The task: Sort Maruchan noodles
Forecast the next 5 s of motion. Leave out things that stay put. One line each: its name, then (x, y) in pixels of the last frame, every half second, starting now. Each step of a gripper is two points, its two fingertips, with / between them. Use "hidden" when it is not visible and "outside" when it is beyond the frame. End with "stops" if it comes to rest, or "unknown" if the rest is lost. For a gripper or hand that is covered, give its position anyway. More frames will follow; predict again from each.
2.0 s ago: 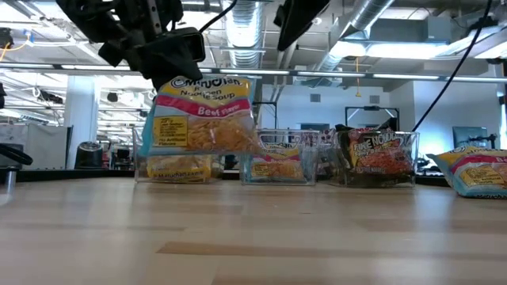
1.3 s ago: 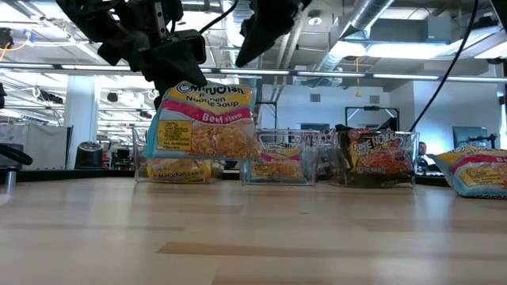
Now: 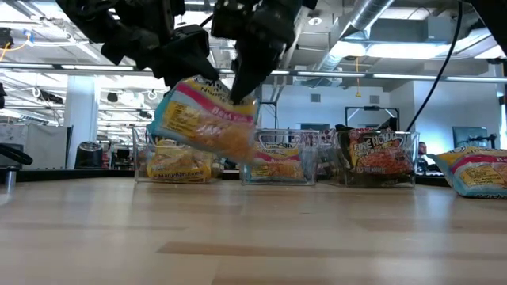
blue and yellow beef noodle packet: (208, 119) (226, 121) (245, 124) (264, 110) (275, 102) (273, 112) (274, 141) (276, 155) stops
robot's left gripper: (218, 76)/(218, 76) (220, 79)/(220, 79) (236, 58)/(236, 48) (245, 35)/(244, 23) (250, 7)/outside (249, 27)/(249, 17) (249, 28)/(248, 18) (249, 28)/(248, 18) (248, 33)/(248, 23) (241, 15)/(240, 5) (211, 0)/outside
robot's right gripper: (238, 105)/(235, 108) (247, 112)/(247, 112) (267, 102)/(267, 102) (278, 88)/(278, 88) (289, 86)/(289, 86) (282, 95)/(282, 95) (282, 122)/(282, 122) (284, 135)/(284, 135) (282, 134)/(283, 135) (290, 115)/(292, 118) (322, 90)/(321, 97)

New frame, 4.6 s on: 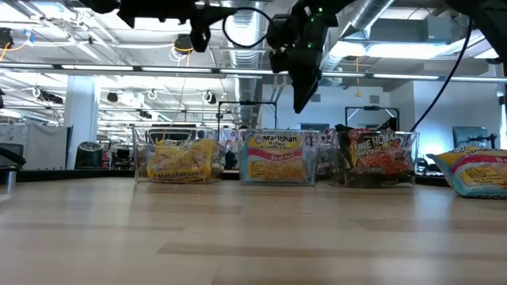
robot's left gripper: (237, 9)/outside outside (181, 3)/outside (176, 9)/outside (177, 11)/(174, 0) (180, 19)/(178, 9) (181, 25)/(180, 15) stops
robot's right gripper: (294, 109)/(295, 113) (326, 86)/(325, 93) (358, 52)/(356, 64) outside/(402, 12) outside outside/(464, 6) outside outside outside outside outside

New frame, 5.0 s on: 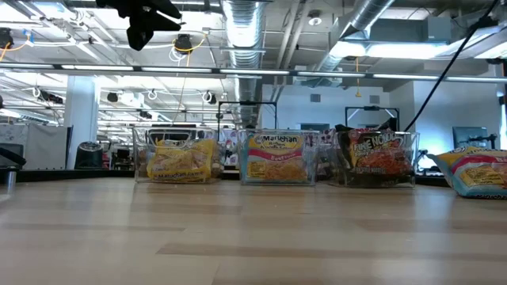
yellow noodle packet: hidden hidden (501, 123) (479, 118) (406, 111) (329, 88) (303, 77) (302, 81) (302, 78) (294, 91) (280, 80)
robot's left gripper: (181, 26)/(181, 17) (181, 26)/(181, 17) (182, 29)/(182, 20) (185, 41)/(186, 30) (190, 42)/(196, 24) (191, 43)/(199, 24) (213, 56)/(221, 38) (233, 62)/(240, 43) (238, 61)/(245, 42) (245, 44)/(251, 22) (239, 58)/(247, 37)
robot's right gripper: outside outside outside outside (442, 124)/(442, 124) (323, 77)/(323, 77) (308, 78)/(308, 78) (307, 78)/(307, 78) (307, 75)/(307, 75) (304, 88)/(304, 88) (289, 77)/(289, 77)

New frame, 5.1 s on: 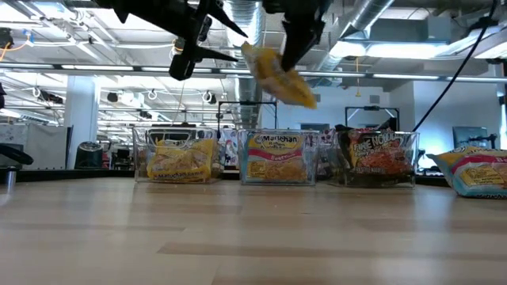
yellow noodle packet: (277, 76) (268, 78) (257, 83) (249, 79) (247, 81) (243, 77) (200, 77) (196, 97) (192, 117) (188, 133) (185, 132)
robot's left gripper: (239, 59)/(247, 38) (233, 69)/(243, 49) (229, 74)/(240, 54) (230, 72)/(239, 55) (235, 64)/(235, 63) (231, 58)/(231, 58) (197, 50)/(197, 50) (190, 64)/(190, 64) (190, 86)/(190, 86) (181, 109)/(181, 109) (177, 114)/(177, 114)
robot's right gripper: (284, 73)/(284, 73) (273, 76)/(273, 76) (263, 79)/(263, 79) (253, 75)/(253, 75) (254, 75)/(254, 75) (256, 66)/(259, 69) (254, 10)/(258, 18) (267, 11)/(269, 19) stops

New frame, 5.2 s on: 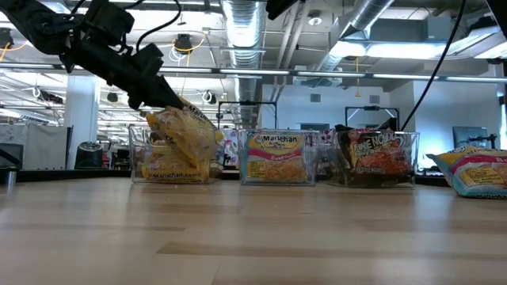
yellow noodle packet: (184, 132) (172, 145) (172, 147) (171, 147) (170, 147) (170, 149) (170, 153) stops
robot's left gripper: (182, 106)/(182, 106) (171, 126)/(171, 126) (172, 124)/(172, 123) (182, 100)/(185, 95) (176, 98)/(178, 90) (168, 127)/(172, 119) (155, 145)/(160, 138) (159, 159)/(164, 156) (167, 144)/(170, 141) (171, 116)/(174, 111) (164, 124)/(166, 121)
robot's right gripper: (269, 14)/(271, 21) (271, 19)/(274, 25) (271, 23)/(274, 28) stops

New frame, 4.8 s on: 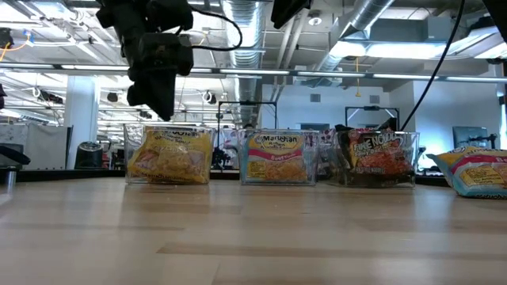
robot's left gripper: (170, 118)/(172, 114) (158, 131)/(160, 129) (146, 137)/(148, 135) (146, 133)/(148, 132) (144, 92)/(146, 87) (154, 5)/outside outside outside outside outside outside
robot's right gripper: (274, 23)/(277, 29) (274, 23)/(277, 29) (274, 23)/(277, 29) (274, 23)/(277, 29) (297, 24)/(298, 32) (322, 22)/(322, 35) (408, 29)/(405, 44) outside outside/(505, 77) (499, 99)/(490, 108) (486, 142)/(477, 142)

